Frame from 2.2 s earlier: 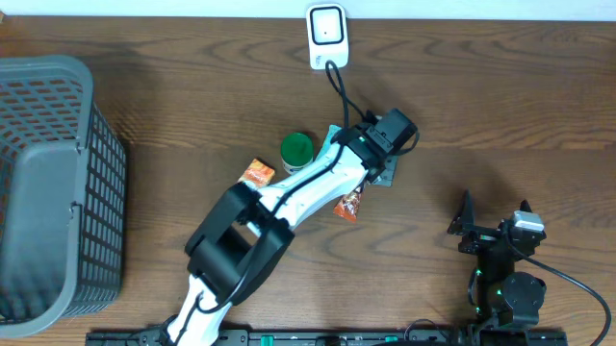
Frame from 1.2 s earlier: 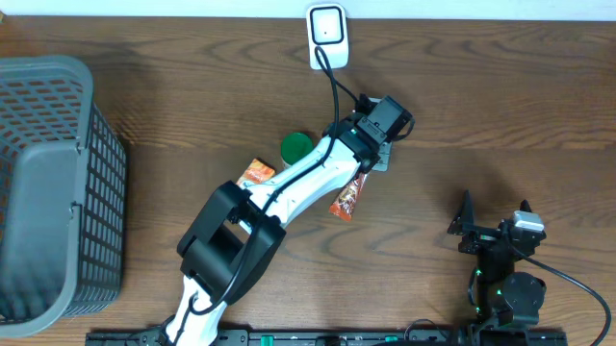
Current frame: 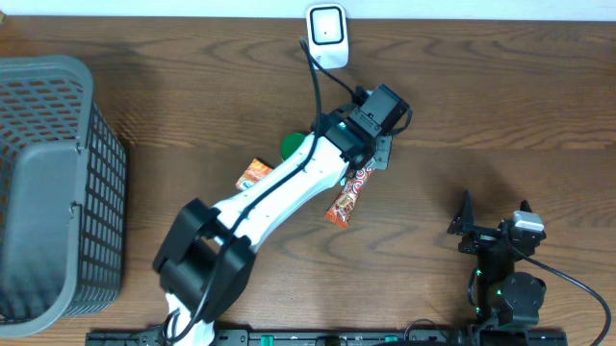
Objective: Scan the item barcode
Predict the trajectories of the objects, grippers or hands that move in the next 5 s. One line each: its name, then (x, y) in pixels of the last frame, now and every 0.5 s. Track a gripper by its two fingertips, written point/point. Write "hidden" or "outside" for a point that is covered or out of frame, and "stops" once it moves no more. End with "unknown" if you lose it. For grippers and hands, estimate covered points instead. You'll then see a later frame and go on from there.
red candy bar: (355, 186) (355, 188) (346, 190) (346, 190) (345, 191) (336, 193) (335, 191) (335, 191) (335, 191) (340, 193) (350, 196)
robot's left gripper: (370, 147)/(372, 147) (361, 181)/(362, 181) (357, 168)/(359, 168) (347, 192)/(349, 192) (343, 197)/(345, 197) (359, 159)/(360, 159) (283, 75)/(349, 81) (58, 38)/(139, 7) (32, 54)/(114, 22) stops
robot's right gripper: (470, 192)/(521, 201) (470, 192)/(521, 201) (470, 192)/(521, 201) (470, 192)/(521, 201) (470, 192)/(521, 201) (470, 192)/(521, 201) (469, 191)/(520, 199) (431, 197)/(475, 192) (394, 172)/(435, 175) (361, 185)/(388, 186) (342, 187)/(353, 189)

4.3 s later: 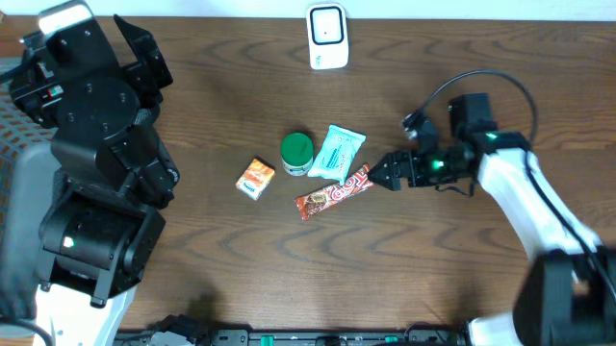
red candy bar: (335, 191) (345, 195) (356, 198) (385, 180) (410, 145) (388, 148) (367, 177) (346, 206) (333, 223) stops
robot's left gripper: (33, 54)/(114, 22) (33, 55)/(114, 23) (20, 61)/(104, 27) (10, 68)/(95, 31) (11, 69)/(94, 30) outside/(79, 35) outside/(49, 51) outside/(50, 51) outside/(51, 52) stops
robot's right gripper: (371, 175)/(402, 172) (348, 182)/(372, 185) (351, 192)/(351, 192) (414, 168)/(414, 168) (445, 139)/(445, 139) (393, 143)/(393, 143) (335, 198)/(335, 198) (312, 244)/(318, 236) (286, 245)/(324, 217) (317, 209)/(346, 208) (323, 227)/(323, 227)

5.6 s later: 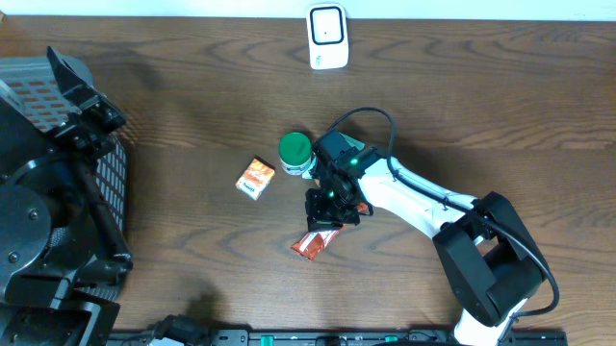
red candy bar: (332, 227) (332, 227) (330, 228) (330, 229) (331, 231) (373, 260) (366, 228) hidden (347, 44) (321, 16) (320, 12)
robot's left gripper: outside/(55, 55) outside/(55, 55) outside/(56, 54) outside/(57, 53) outside/(66, 48) outside/(78, 42) (9, 74)/(92, 35) (9, 74)/(92, 35) (16, 82)/(99, 46) (34, 109)/(115, 85) (38, 120)/(118, 100)
robot's right gripper: (309, 230)/(309, 230) (313, 237)/(313, 237) (316, 213)/(361, 230) (334, 215)/(363, 237) (332, 223)/(345, 234) (385, 263)/(385, 263) (361, 209)/(361, 209) (349, 131)/(349, 131) (343, 14)/(343, 14) (317, 8)/(317, 8) (311, 12)/(311, 12)

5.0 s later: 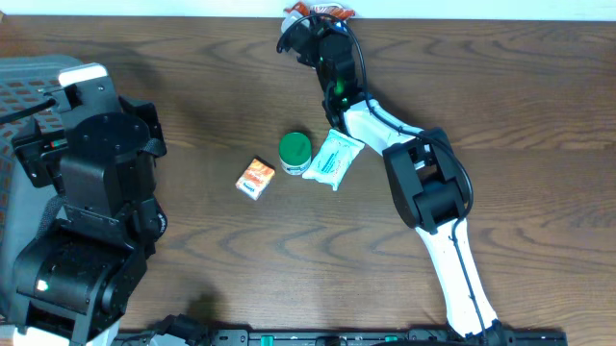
red candy bar: (320, 12) (323, 31) (320, 35) (316, 29) (312, 21) hidden (589, 125) hidden hidden hidden hidden
robot's right gripper: (311, 12)/(311, 12) (308, 35)/(308, 35) (305, 39)/(305, 39) (304, 33)/(304, 33) (300, 33)/(300, 33) (329, 24)/(329, 24) (553, 46)/(553, 46) outside (568, 93)/outside (384, 120)/(425, 111) (352, 151)/(387, 164)

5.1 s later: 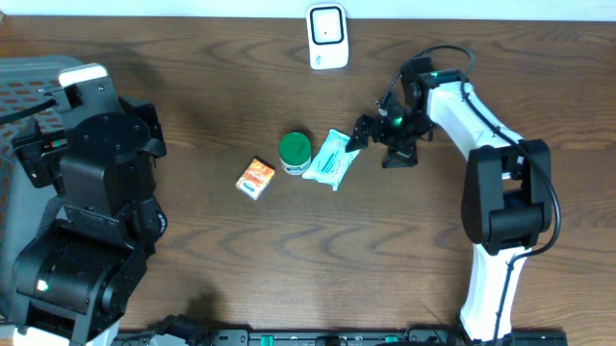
teal wipes packet: (333, 159) (335, 164) (347, 187) (370, 192) (371, 188) (382, 158) (405, 154) (405, 177) (404, 201) stops
robot's right gripper: (347, 148)/(382, 164) (333, 160)/(342, 165) (361, 198)/(361, 198) (376, 191)/(376, 191) (375, 185)/(375, 185) (383, 148)/(383, 148) (409, 145)/(409, 145) (416, 143)/(416, 143) (397, 84)/(398, 130) (397, 122)/(440, 122) (389, 174)/(435, 148)

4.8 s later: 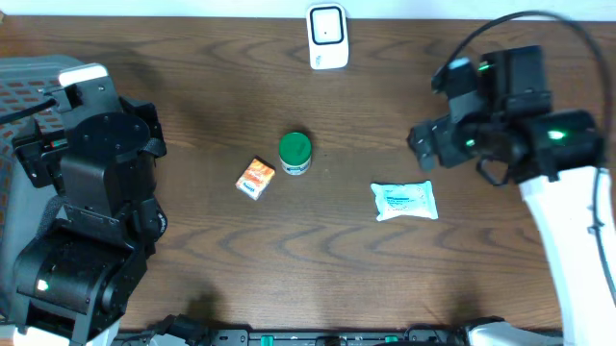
teal wipes packet: (404, 201) hidden (404, 201) (404, 201) (404, 201) (404, 201) (396, 183) (389, 184) (300, 230) (227, 271) (202, 289)
robot's right gripper: (411, 141)/(462, 121) (382, 204)/(420, 172) (390, 228)/(422, 194) (387, 227)/(410, 187) (392, 237)/(412, 199) (410, 219)/(426, 193) (393, 212)/(419, 176) (395, 200)/(396, 200) (335, 221)/(336, 220) (288, 220)/(301, 216) (255, 243)/(281, 211)

